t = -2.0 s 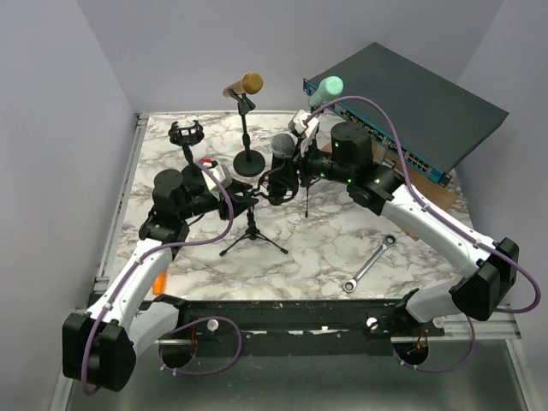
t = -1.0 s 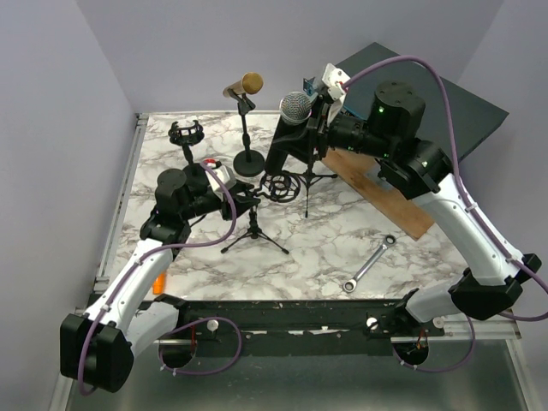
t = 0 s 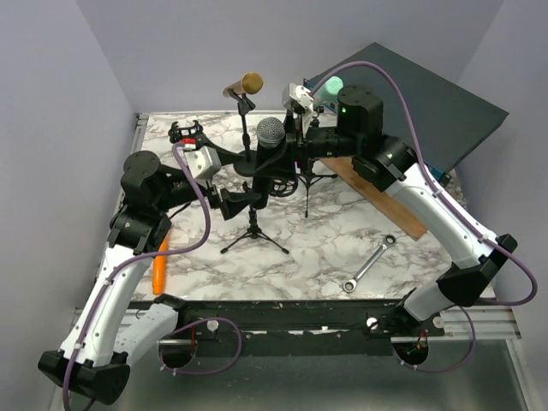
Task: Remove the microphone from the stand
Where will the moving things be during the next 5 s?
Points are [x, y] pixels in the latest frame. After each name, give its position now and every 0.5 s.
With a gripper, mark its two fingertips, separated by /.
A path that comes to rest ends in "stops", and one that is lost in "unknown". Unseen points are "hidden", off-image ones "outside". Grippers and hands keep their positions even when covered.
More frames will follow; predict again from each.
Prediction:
black microphone with silver head: [265, 162] [263, 164] [216, 161] [198, 195] [191, 218] [190, 229] [193, 233] stops
robot's left gripper: [247, 159]/[261, 194] [271, 178]/[274, 190] [232, 177]/[239, 186] [197, 210]/[207, 211] [193, 232]/[202, 230] [191, 246]/[200, 243] [188, 250]/[202, 245] [179, 231]/[203, 228] [214, 191]/[235, 210] [239, 184]/[253, 203] [252, 190]/[257, 198]
robot's right gripper: [255, 172]/[256, 157] [253, 174]/[253, 160] [260, 187]/[264, 162] [270, 189]/[278, 164] [276, 197]/[284, 172] [276, 214]/[282, 190] [264, 219]/[268, 195] [270, 215]/[275, 190] [274, 218]/[278, 191] [281, 231]/[283, 205] [280, 250]/[281, 228]

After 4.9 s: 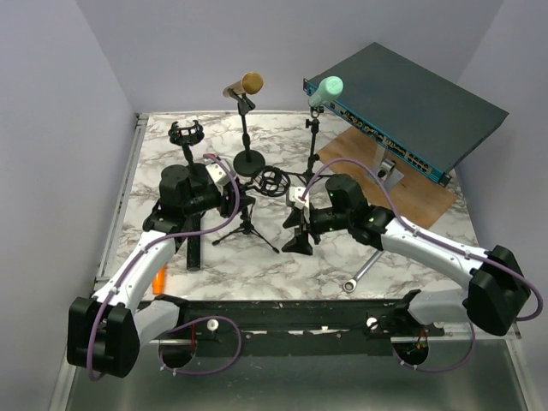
black tripod stand with shock mount: [253, 206] [254, 208] [239, 208] [243, 208] [246, 208] [250, 208] [252, 208] [252, 208] [261, 206] [259, 205] [264, 202]
robot's left gripper: [250, 189]/[256, 198] [259, 184]/[262, 192] [258, 174]/[259, 184] [235, 161]/[239, 170] [238, 164]/[238, 174] [253, 185]/[251, 197] [264, 185]/[261, 196] [270, 177]/[267, 188] [272, 181]/[268, 191] [275, 176]/[272, 185] [274, 172]/[271, 181]
robot's right gripper: [282, 249]/[282, 226] [274, 240]/[277, 219] [270, 236]/[270, 214] [278, 223]/[281, 199] [271, 230]/[270, 208] [260, 228]/[253, 209] [259, 230]/[249, 212] [252, 225]/[245, 207] [251, 220]/[244, 203] [247, 221]/[240, 206] [247, 229]/[239, 213]

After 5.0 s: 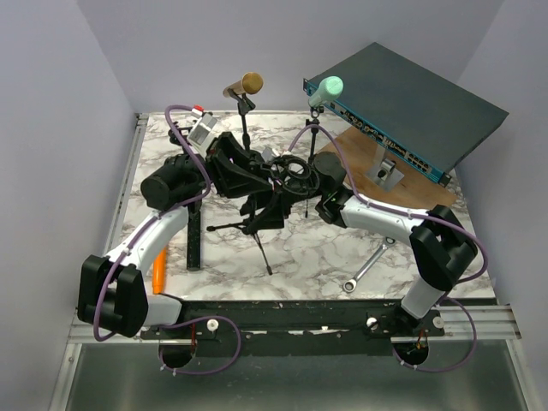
robot's left gripper: [274, 172]/[271, 181] [271, 171]/[268, 181] [270, 171]/[268, 178] [268, 171]/[266, 177] [255, 164]/[252, 190] [240, 161]/[252, 192] [242, 178]/[251, 195] [254, 188]/[255, 191] [252, 194]/[251, 209] [233, 172]/[247, 209] [246, 182]/[253, 206]
robot's right gripper: [247, 228]/[239, 213] [246, 224]/[241, 215] [246, 225]/[241, 216] [247, 227]/[244, 221] [248, 226]/[246, 222] [247, 217]/[246, 213] [247, 216]/[247, 211] [250, 211]/[251, 206] [256, 212]/[256, 206] [254, 218]/[253, 212] [251, 215]/[250, 210]

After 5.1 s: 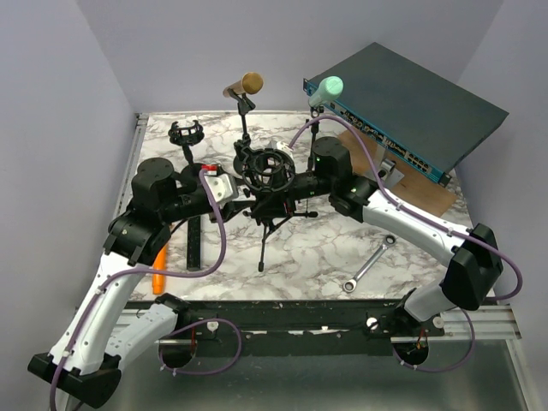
black tripod stand with shock mount: [268, 197] [271, 199] [271, 210] [277, 211] [277, 211] [277, 212] [249, 195] [200, 176] [160, 169] [152, 155] [161, 147]
robot's left gripper: [250, 184]/[255, 201] [261, 192]/[262, 195] [250, 174]/[260, 209] [246, 176]/[259, 210] [264, 179]/[271, 205] [272, 192]/[273, 197] [248, 176]/[251, 180] [186, 156]/[191, 158] [141, 157]/[146, 157] [132, 141]/[138, 140] [152, 130]/[157, 129]
robot's right gripper: [250, 215]/[250, 210] [255, 211]/[255, 205] [257, 211]/[257, 206] [256, 220]/[254, 214] [255, 221]/[253, 215] [255, 219]/[254, 214] [256, 220]/[256, 197] stops

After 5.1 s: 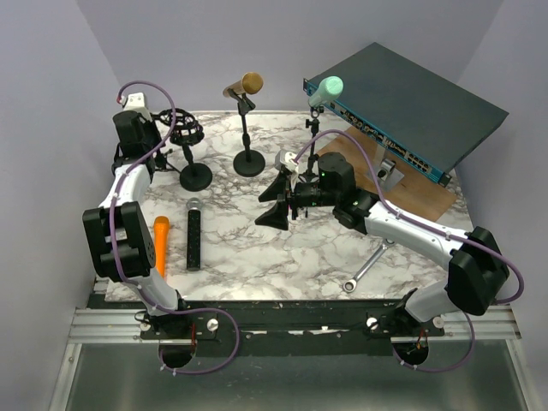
black tripod stand with shock mount: [164, 146] [164, 147] [162, 148] [160, 149] [153, 151] [149, 155] stops
robot's left gripper: [152, 132]/[157, 132] [149, 143]/[162, 140] [149, 141]/[156, 139] [147, 139]/[150, 138] [140, 142]/[143, 140] [150, 149]/[161, 142] [144, 153]/[168, 143] [168, 145]/[195, 149] [194, 150]/[218, 160] stops
robot's right gripper: [255, 222]/[258, 200] [255, 222]/[257, 200] [255, 223]/[257, 201] [255, 223]/[257, 201] [255, 223]/[257, 201] [255, 223]/[257, 200] [255, 216]/[260, 194] [262, 205]/[272, 182] [299, 168]/[321, 152] [305, 147]/[328, 140] [306, 136]/[313, 134]

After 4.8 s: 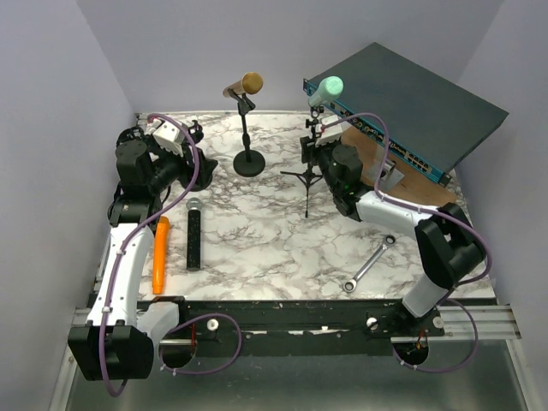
mint green microphone: [325, 92] [319, 100] [311, 134] [313, 144] [313, 141] [314, 125] [265, 149] [231, 196] [226, 220] [220, 231] [216, 238]
black tripod stand with ring clip: [311, 160] [309, 164] [290, 194] [289, 202] [289, 202] [287, 202] [288, 202] [297, 205] stops
robot's left gripper: [192, 149]/[217, 160] [194, 138]/[219, 152] [239, 139]/[255, 168] [297, 118]/[306, 157] [317, 144]/[318, 154] [328, 122]/[331, 135] [241, 129]/[249, 138] [235, 196]/[243, 198] [227, 218]/[236, 217] [221, 229]/[229, 227] [212, 236]/[225, 233]
robot's right gripper: [302, 137]/[320, 132] [300, 142]/[303, 140] [277, 186]/[278, 182] [276, 201]/[276, 197] [276, 200]/[276, 196] [272, 196]/[273, 192] [276, 193]/[276, 189] [287, 197]/[288, 193] stops

